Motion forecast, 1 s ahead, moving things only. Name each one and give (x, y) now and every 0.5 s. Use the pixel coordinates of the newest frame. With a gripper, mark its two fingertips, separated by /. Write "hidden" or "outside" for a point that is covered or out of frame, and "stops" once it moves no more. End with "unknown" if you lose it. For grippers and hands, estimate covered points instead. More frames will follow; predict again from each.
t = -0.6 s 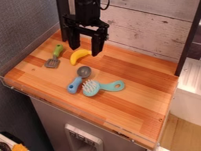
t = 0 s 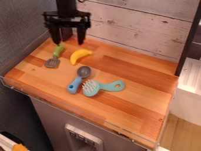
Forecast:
black robot gripper: (57, 44)/(80, 44) (50, 39)/(72, 36) (51, 35)/(72, 34)

